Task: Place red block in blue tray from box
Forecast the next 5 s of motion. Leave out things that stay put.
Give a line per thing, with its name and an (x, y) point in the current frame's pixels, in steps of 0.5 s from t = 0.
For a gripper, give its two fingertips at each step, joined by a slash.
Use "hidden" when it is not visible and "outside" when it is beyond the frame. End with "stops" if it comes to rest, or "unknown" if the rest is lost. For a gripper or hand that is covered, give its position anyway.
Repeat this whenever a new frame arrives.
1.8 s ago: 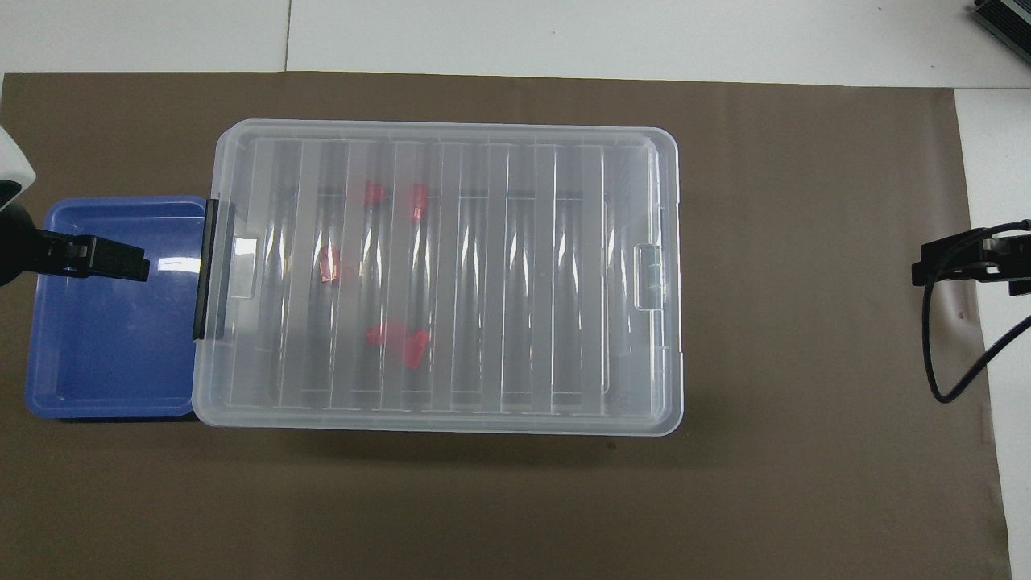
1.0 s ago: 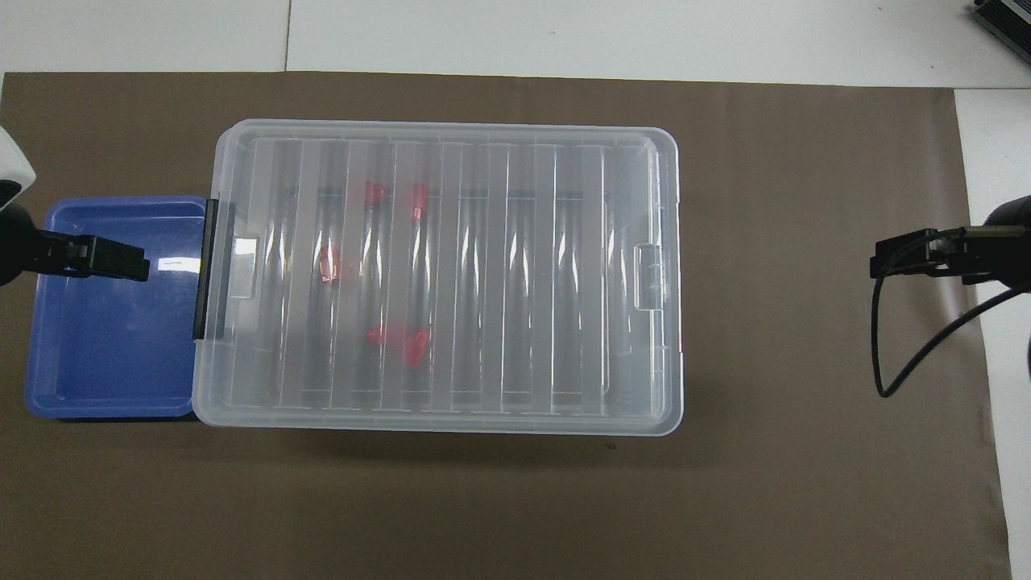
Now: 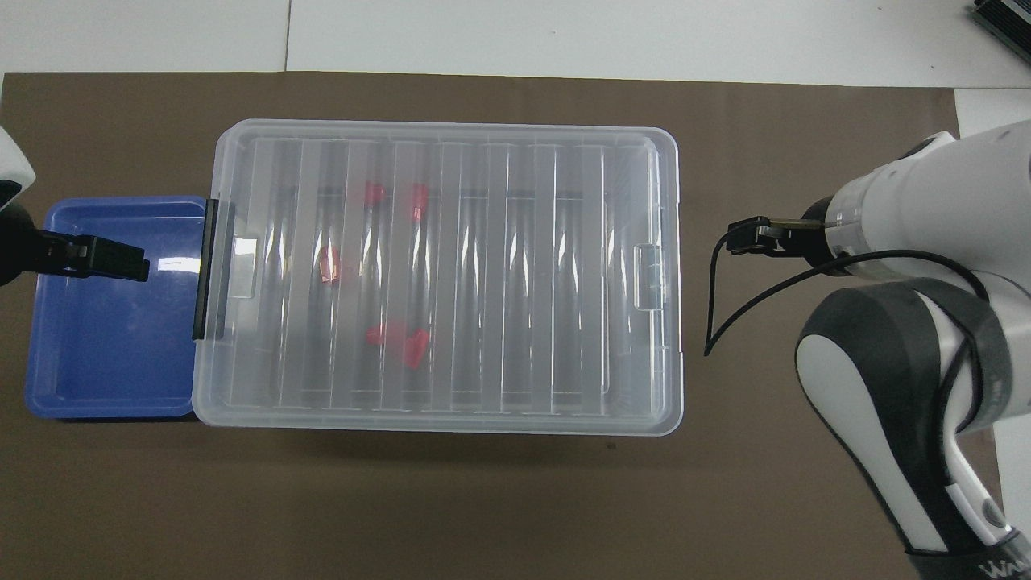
clear plastic box lid: (441, 275) (441, 275) (441, 275) (445, 275) (481, 276) (546, 278) (597, 279) (623, 280) stops
robot's left gripper: (138, 268)/(49, 263) (138, 268)/(49, 263) (138, 268)/(49, 263) (138, 268)/(49, 263) (138, 268)/(49, 263) (138, 268)/(49, 263) (138, 268)/(49, 263) (138, 268)/(49, 263) (138, 268)/(49, 263) (138, 268)/(49, 263) (197, 245)/(111, 258)
robot's right gripper: (811, 254)/(740, 246) (759, 245)/(692, 238) (717, 257)/(650, 252) (727, 264)/(661, 259) (766, 262)/(700, 259) (836, 258)/(770, 260) (882, 261)/(817, 264) (910, 261)/(844, 266) (915, 261)/(850, 267) (933, 241)/(862, 248) (941, 255)/(862, 259)

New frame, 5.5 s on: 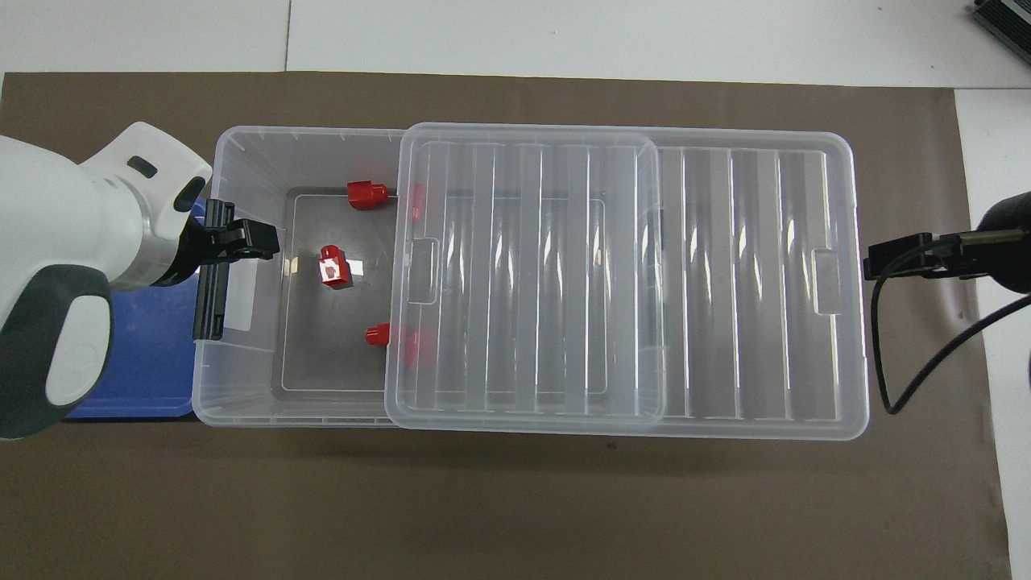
red block: (333, 267) (333, 267) (333, 267) (333, 267) (333, 267) (333, 267) (313, 261) (263, 258) (141, 260) (35, 263) (80, 271)
robot's left gripper: (262, 247)/(184, 263) (314, 229)/(249, 252) (339, 239)/(283, 261) (352, 251)/(297, 268) (358, 265)/(306, 279) (344, 269)/(324, 274) (322, 261)/(299, 267) (279, 259)/(252, 267) (151, 267)/(120, 271) (46, 276)/(16, 273) (86, 285)/(61, 282)
robot's right gripper: (961, 268)/(873, 269) (947, 263)/(857, 260) (958, 271)/(869, 267) (956, 278)/(867, 274) (958, 280)/(869, 276) (957, 281)/(869, 276) (957, 282)/(869, 277) (957, 282)/(868, 277) (957, 272)/(880, 264) (915, 255)/(906, 254) (898, 240)/(897, 240)

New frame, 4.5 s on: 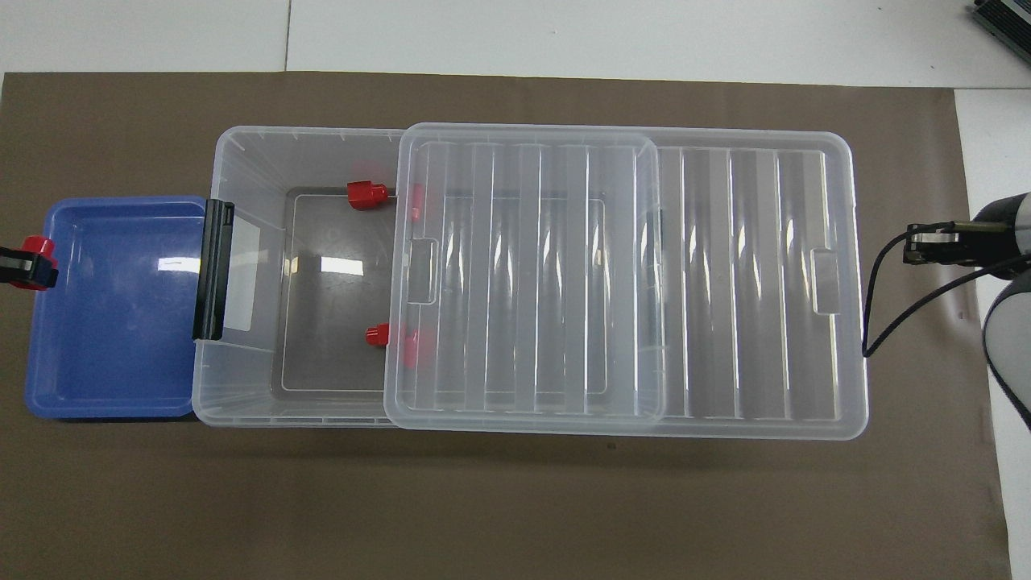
clear plastic box lid: (627, 280) (627, 280) (627, 280) (619, 280) (591, 278) (540, 277) (497, 276) (469, 275) (452, 275) (440, 275) (434, 275)
red block: (34, 263) (81, 271) (123, 274) (150, 276) stops
robot's left gripper: (45, 276)/(16, 273) (87, 285)/(62, 282) (136, 284)/(112, 283) (164, 285)/(142, 286) (173, 284)/(132, 286) (168, 267)/(105, 269) (128, 262)/(53, 261) (117, 263)/(37, 261) (219, 261)/(139, 244) (226, 263)/(146, 243) (249, 260)/(169, 250)
robot's right gripper: (915, 255)/(906, 254) (898, 240)/(897, 240) (881, 240)/(881, 240) (858, 243)/(857, 243) (829, 257)/(828, 257) (775, 269)/(775, 269) (729, 279)/(728, 279) (709, 285)/(708, 285) (694, 290)/(693, 290) (684, 294)/(683, 294) (679, 296)/(679, 296)

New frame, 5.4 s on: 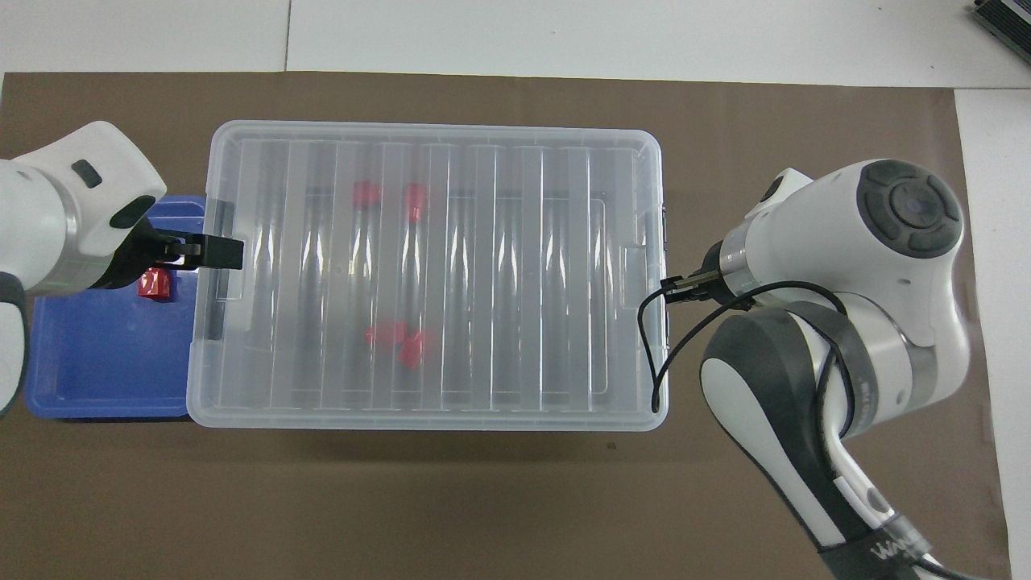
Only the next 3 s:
robot's left gripper: (232, 254)/(150, 251) (196, 260)/(111, 260) (178, 259)/(93, 260) stops
robot's right gripper: (688, 292)/(687, 292) (782, 266)/(761, 267) (919, 262)/(838, 261) (981, 268)/(890, 265) (983, 288)/(891, 286) stops

